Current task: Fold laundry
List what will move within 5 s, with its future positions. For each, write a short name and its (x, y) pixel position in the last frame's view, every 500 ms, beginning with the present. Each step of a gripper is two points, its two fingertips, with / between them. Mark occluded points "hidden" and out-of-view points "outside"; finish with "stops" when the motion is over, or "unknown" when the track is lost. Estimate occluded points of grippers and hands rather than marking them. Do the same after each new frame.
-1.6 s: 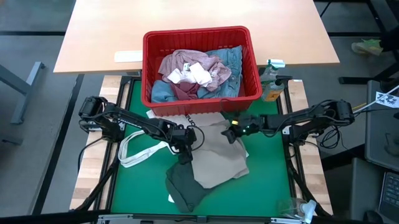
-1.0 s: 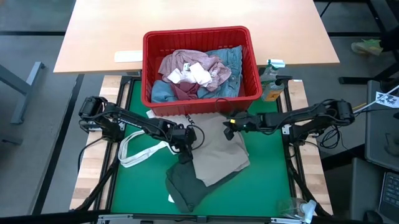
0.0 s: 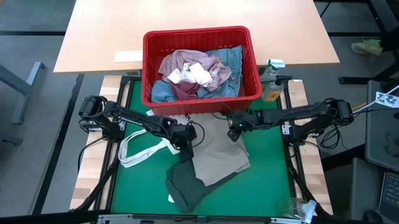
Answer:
folded beige garment: (217, 152) (217, 152) (217, 152) (217, 152) (217, 152) (217, 152) (216, 150) (216, 150) (215, 149) (211, 150) (204, 153)
folded dark green garment: (198, 179) (198, 179) (198, 179) (198, 179) (198, 179) (198, 179) (198, 179) (198, 179) (197, 178) (193, 179) (186, 182)
robot's left gripper: (190, 147)/(192, 151) (182, 144)/(184, 148) (157, 144)/(159, 149) (181, 159)/(183, 162) (185, 150)/(188, 153) (189, 151)/(192, 152) (190, 150)/(193, 152) (192, 151)/(192, 151) (193, 150)/(193, 150) (187, 152)/(187, 152) (175, 154)/(175, 154)
robot's right gripper: (230, 128)/(234, 123) (240, 130)/(244, 125) (244, 139)/(248, 134) (239, 144)/(242, 139) (238, 144)/(242, 139) (236, 144)/(240, 140) (234, 144)/(237, 140) (231, 142)/(231, 141) (222, 142)/(222, 142) (227, 142)/(227, 142) (227, 143)/(229, 141)

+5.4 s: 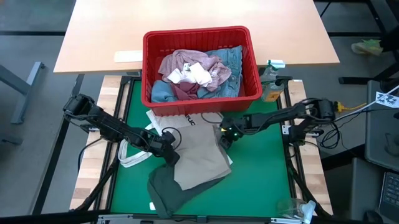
folded beige garment: (199, 156) (198, 154) (198, 154) (196, 156) (194, 161) (194, 167) (189, 177) (185, 182) (183, 180) stops
folded dark green garment: (181, 184) (182, 184) (182, 184) (178, 185) (175, 185) stops
robot's left gripper: (175, 154)/(175, 154) (174, 154)/(174, 154) (175, 155)/(175, 155) (175, 155)/(175, 155) (177, 155)/(177, 155) (176, 158)/(176, 158) (166, 181)/(166, 181) (160, 191)/(160, 191) (152, 184)/(153, 185) (142, 190)/(144, 192) (152, 183)/(153, 185)
robot's right gripper: (220, 143)/(223, 139) (211, 138)/(214, 134) (212, 140)/(216, 136) (208, 143)/(209, 142) (206, 144)/(207, 144) (205, 147)/(205, 147) (203, 162)/(203, 162) (200, 161)/(200, 161) (198, 158)/(199, 157) (198, 154)/(199, 152) (199, 142)/(199, 140)

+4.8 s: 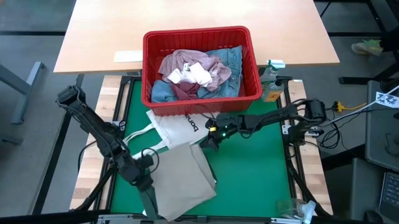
folded beige garment: (181, 180) (182, 180) (182, 178) (185, 172) (190, 170) (190, 172) (193, 174) (203, 177) (205, 178) (204, 176) (203, 174)
folded dark green garment: (174, 186) (174, 185) (175, 183) (178, 175) (182, 171) (182, 173) (185, 174) (194, 178) (196, 179) (195, 177) (194, 175)
robot's left gripper: (149, 186)/(150, 188) (155, 178)/(157, 181) (158, 170)/(159, 173) (169, 155)/(170, 159) (176, 158)/(176, 162) (170, 164)/(171, 168) (174, 167)/(175, 170) (182, 171)/(182, 175) (185, 158)/(186, 162) (182, 147)/(183, 151) (184, 149)/(185, 153)
robot's right gripper: (199, 147)/(200, 145) (195, 144)/(195, 141) (197, 158)/(197, 155) (206, 155)/(207, 151) (208, 145)/(209, 141) (201, 154)/(201, 150) (207, 162)/(207, 159) (216, 161)/(216, 158) (208, 156)/(208, 153) (211, 166)/(210, 162) (210, 162)/(209, 159)

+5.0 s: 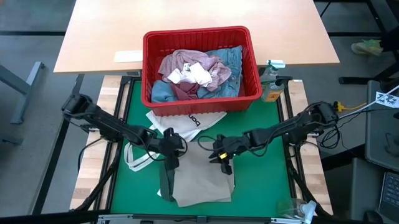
robot's left gripper: (184, 149)/(185, 153) (184, 175)/(183, 179) (184, 182)/(183, 186) (186, 168)/(186, 173) (179, 142)/(178, 147) (173, 122)/(173, 127) stops
robot's right gripper: (210, 162)/(209, 159) (211, 160)/(211, 156) (211, 158)/(211, 155) (196, 144)/(197, 140) (189, 102)/(191, 97) (198, 85)/(203, 78) (206, 73)/(212, 67) (205, 76)/(211, 71) (207, 78)/(212, 75) (205, 83)/(208, 81) (197, 70)/(197, 70)

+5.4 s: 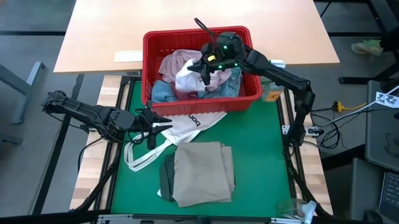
small white cloth: (190, 77) (187, 93) (189, 112) (189, 123) (188, 129) (188, 133) (189, 134) (192, 141) (197, 150) (197, 149) (196, 144)
robot's left gripper: (172, 122)/(173, 126) (172, 122)/(173, 126) (173, 121)/(174, 130) (178, 127)/(179, 136) (186, 137)/(185, 146) (183, 148)/(183, 149) (187, 149)/(187, 149) (192, 151)/(192, 151) (193, 144)/(193, 144) (194, 141)/(194, 141) (194, 141)/(194, 141)
robot's right gripper: (188, 68)/(188, 68) (188, 81)/(188, 81) (190, 98)/(190, 97) (193, 118)/(193, 118) (196, 122)/(196, 122) (198, 120)/(198, 119) (195, 112)/(195, 111) (204, 114)/(205, 106) (212, 133)/(213, 124) (208, 154)/(208, 143) (199, 178)/(199, 167)

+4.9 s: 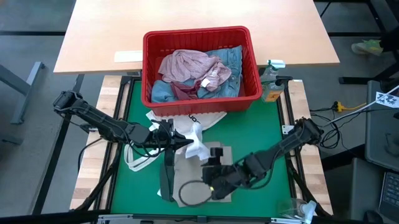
small white cloth: (196, 143) (196, 146) (195, 146) (194, 146) (193, 145) (192, 145) (192, 144) (194, 145) (196, 152) (196, 154) (190, 168)
robot's left gripper: (194, 141)/(194, 141) (194, 141)/(194, 141) (194, 141)/(194, 141) (193, 142)/(193, 142) (193, 142)/(193, 142) (193, 142)/(193, 142) (193, 144)/(193, 144) (192, 149)/(192, 149) (192, 149)/(192, 149) (192, 149)/(192, 149) (185, 165)/(185, 165)
robot's right gripper: (201, 175)/(201, 165) (195, 178)/(197, 168) (192, 171)/(196, 162) (182, 163)/(187, 157) (181, 163)/(186, 157) (179, 165)/(184, 159) (183, 156)/(189, 150) (190, 156)/(196, 150) (191, 166)/(196, 158) (196, 170)/(201, 161) (197, 181)/(201, 171)

